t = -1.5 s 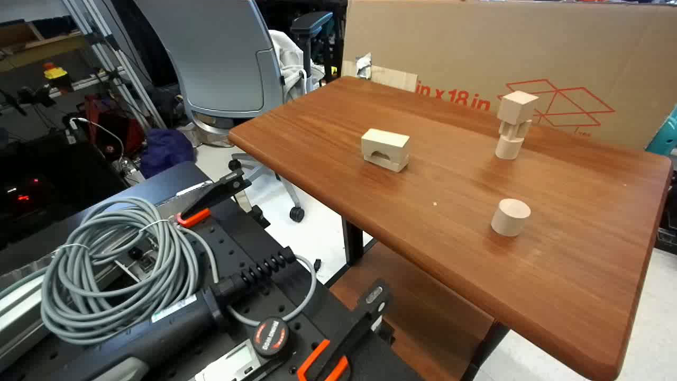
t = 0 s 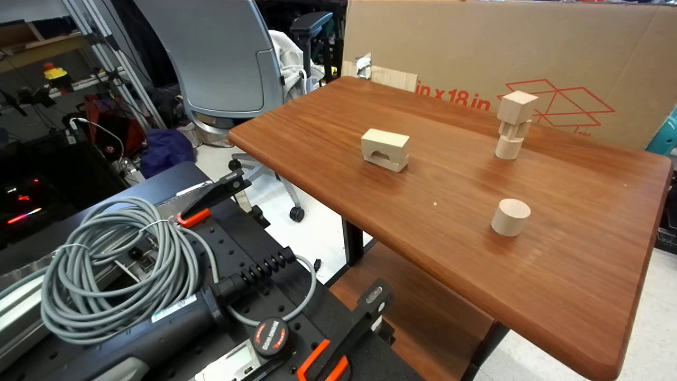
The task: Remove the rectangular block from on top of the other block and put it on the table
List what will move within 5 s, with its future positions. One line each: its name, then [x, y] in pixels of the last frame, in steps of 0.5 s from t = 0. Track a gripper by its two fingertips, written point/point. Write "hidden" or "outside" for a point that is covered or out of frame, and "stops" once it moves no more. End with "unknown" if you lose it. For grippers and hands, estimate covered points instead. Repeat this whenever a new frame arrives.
wooden arch block: [385, 146] [385, 146] [385, 146] [385, 146] [385, 146] [385, 146] [385, 143] [386, 137] [386, 97] [397, 63] [417, 73]
gripper: outside outside [406, 67]/[321, 70] [409, 99]/[337, 93] [416, 118]/[351, 109] [416, 133]/[358, 123] [417, 143]/[360, 133] [408, 149]/[368, 142] [399, 99]/[360, 94] [420, 50]/[381, 48] [439, 82]/[402, 78]

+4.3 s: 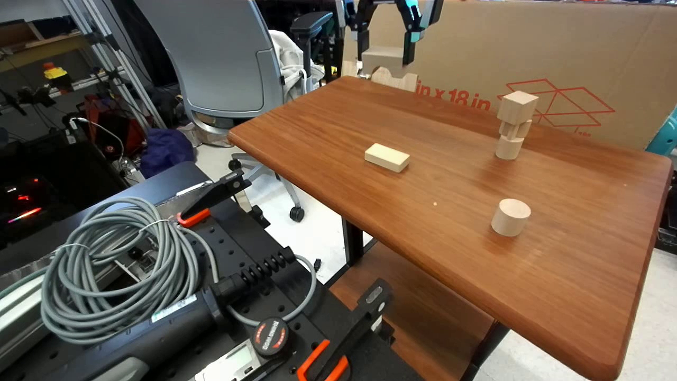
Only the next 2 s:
wooden arch block: [385, 61] [411, 66] [420, 85] [425, 109] [428, 123]
gripper: [407, 63]/[367, 61] [433, 62]/[395, 60] [438, 100]/[403, 95] [442, 121]/[408, 114] [454, 121]/[407, 112]

